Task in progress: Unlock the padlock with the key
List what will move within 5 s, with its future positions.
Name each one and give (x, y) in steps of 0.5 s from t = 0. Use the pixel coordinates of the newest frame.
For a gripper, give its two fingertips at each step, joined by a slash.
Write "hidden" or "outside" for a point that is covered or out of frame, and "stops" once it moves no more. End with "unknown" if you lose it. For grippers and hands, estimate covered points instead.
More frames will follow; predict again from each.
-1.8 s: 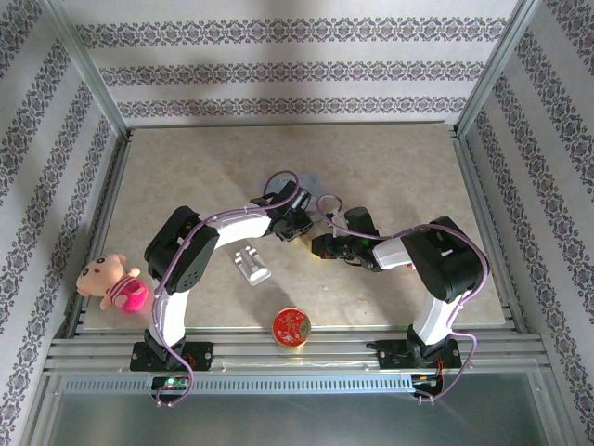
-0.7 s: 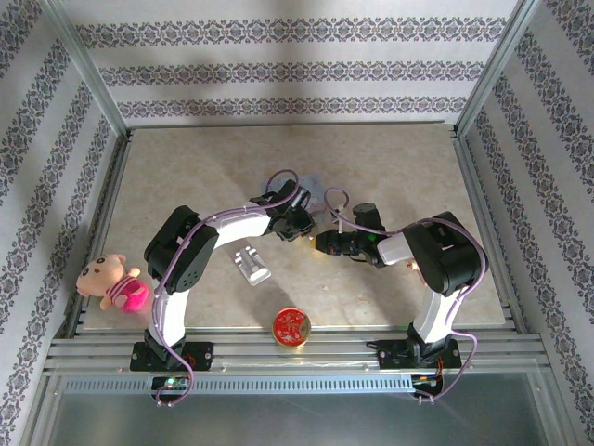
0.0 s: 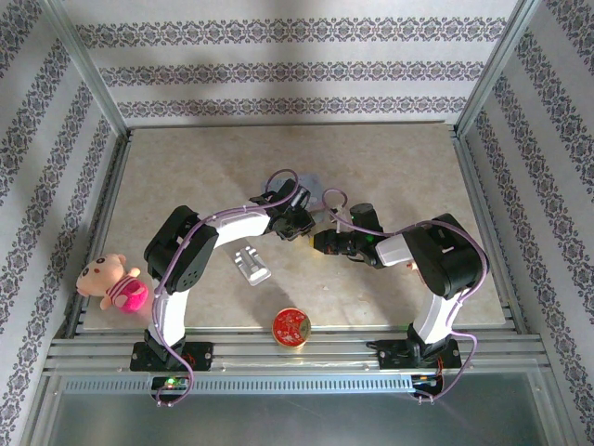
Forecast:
robot's right gripper: (311, 241)/(311, 241) (312, 240)/(312, 240) (313, 239)/(313, 239) (312, 238)/(312, 238) (312, 238)/(312, 238) (313, 236)/(313, 236) (313, 231)/(317, 231) (323, 233)/(328, 234) (319, 232)/(324, 234) (315, 233)/(319, 234) (313, 231)/(316, 232)

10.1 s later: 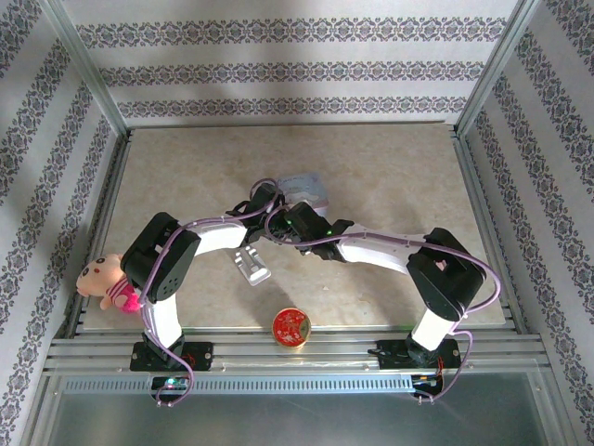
robot's right gripper: (304, 233)/(308, 231) (303, 231)/(307, 229) (308, 240)/(315, 235) (315, 244)/(322, 238) (306, 245)/(316, 237) (302, 239)/(310, 232) (301, 236)/(306, 231) stops

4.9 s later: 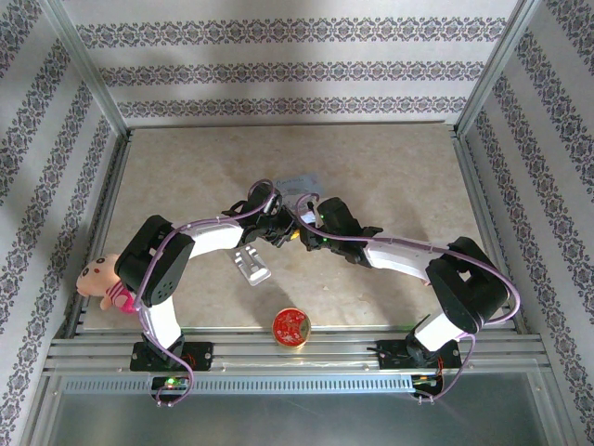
robot's left gripper: (301, 230)/(302, 229) (301, 230)/(302, 229) (301, 230)/(302, 229) (301, 231)/(302, 229) (301, 230)/(302, 229) (303, 232)/(306, 227) (301, 236)/(311, 222) (286, 242)/(306, 221) (258, 215)/(284, 200) (246, 213)/(275, 202) (245, 214)/(273, 202)
robot's right gripper: (303, 231)/(307, 231) (303, 232)/(308, 231) (303, 233)/(308, 232) (304, 233)/(304, 233) (305, 232)/(305, 233) (314, 234)/(314, 234) (314, 234)/(314, 234) (316, 230)/(320, 233) (310, 231)/(323, 233) (296, 231)/(314, 231) (301, 232)/(313, 231)

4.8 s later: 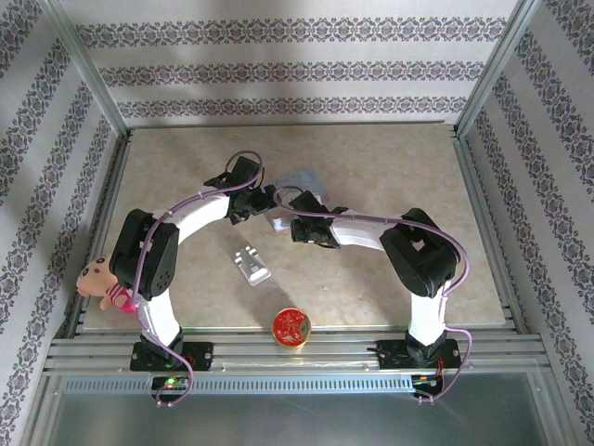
robot's right gripper: (299, 231)/(313, 230) (305, 232)/(315, 232) (313, 230)/(315, 230) (307, 232)/(316, 232) (301, 231)/(317, 232) (298, 233)/(312, 234) (303, 230)/(306, 230) (309, 228)/(311, 228) (308, 227)/(309, 227) (308, 225)/(309, 225) (309, 221)/(309, 221)

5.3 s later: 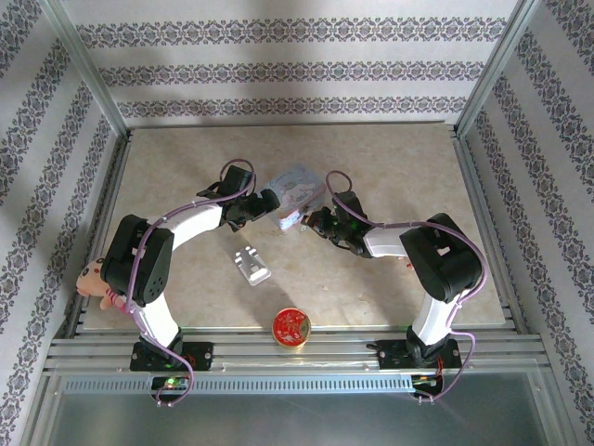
robot's left gripper: (247, 220)/(273, 206) (248, 220)/(274, 206) (248, 220)/(274, 206) (250, 221)/(275, 207) (252, 222)/(277, 208) (251, 222)/(276, 208) (244, 225)/(270, 210) (257, 199)/(287, 191) (253, 211)/(282, 209) stops
robot's right gripper: (310, 220)/(310, 220) (313, 222)/(313, 223) (316, 222)/(316, 222) (318, 219)/(318, 219) (320, 217)/(320, 217) (323, 217)/(323, 217) (335, 217)/(335, 217) (331, 219)/(331, 219) (330, 218)/(330, 218) (330, 215)/(330, 215) (332, 209)/(332, 209)

